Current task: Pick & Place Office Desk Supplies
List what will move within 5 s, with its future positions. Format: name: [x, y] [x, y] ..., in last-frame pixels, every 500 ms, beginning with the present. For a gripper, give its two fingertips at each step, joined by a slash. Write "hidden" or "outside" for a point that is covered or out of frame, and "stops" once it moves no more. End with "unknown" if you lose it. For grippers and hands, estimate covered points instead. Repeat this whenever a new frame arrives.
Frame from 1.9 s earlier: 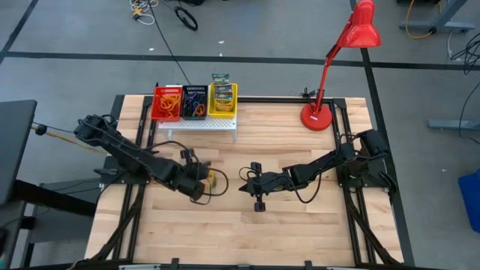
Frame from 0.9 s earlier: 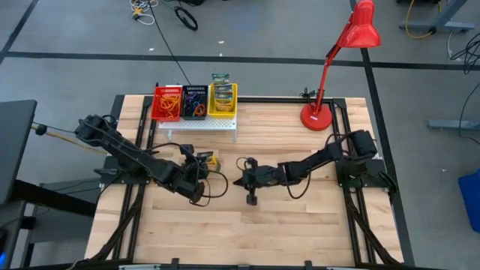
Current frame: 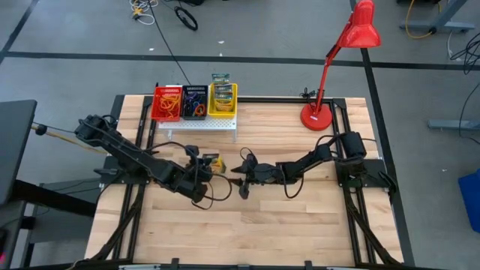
yellow battery pack: [217, 164] [218, 164] [218, 165] [219, 169] [219, 173] [220, 174] [220, 169] [218, 154] [218, 122] [223, 99] [222, 102]
robot's left gripper: [211, 159]/[211, 159] [213, 159]/[213, 160] [213, 159]/[213, 159] [212, 165]/[213, 173] [212, 161]/[213, 177] [212, 165]/[213, 174] [213, 164]/[213, 170] [208, 154]/[208, 160] [211, 116]/[211, 122] [216, 96]/[216, 102] [219, 97]/[219, 103]
robot's right gripper: [228, 178]/[231, 170] [222, 168]/[226, 158] [217, 170]/[219, 163] [217, 174]/[218, 168] [216, 177]/[217, 171] [215, 178]/[216, 172] [217, 177]/[218, 169] [240, 178]/[242, 169] [249, 178]/[249, 177] stops

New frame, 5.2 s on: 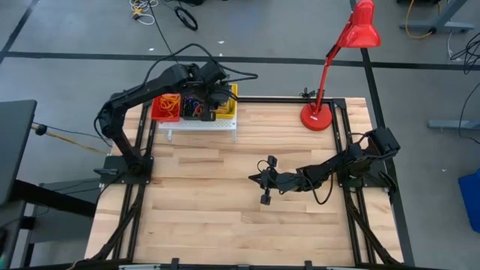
robot's left gripper: [220, 99]/[220, 105] [221, 97]/[221, 107] [224, 92]/[223, 105] [224, 133]/[224, 134] [219, 146]/[219, 147] [204, 145]/[204, 146] [196, 147]/[196, 147] [189, 145]/[189, 146] [187, 137]/[187, 137] stops
robot's right gripper: [249, 178]/[249, 177] [249, 178]/[249, 178] [249, 179]/[249, 178] [250, 179]/[250, 179] [254, 175]/[254, 175] [274, 162]/[274, 162] [290, 156]/[290, 156] [297, 151]/[297, 150] [304, 145]/[304, 144] [305, 140]/[305, 140] [305, 141]/[306, 140]

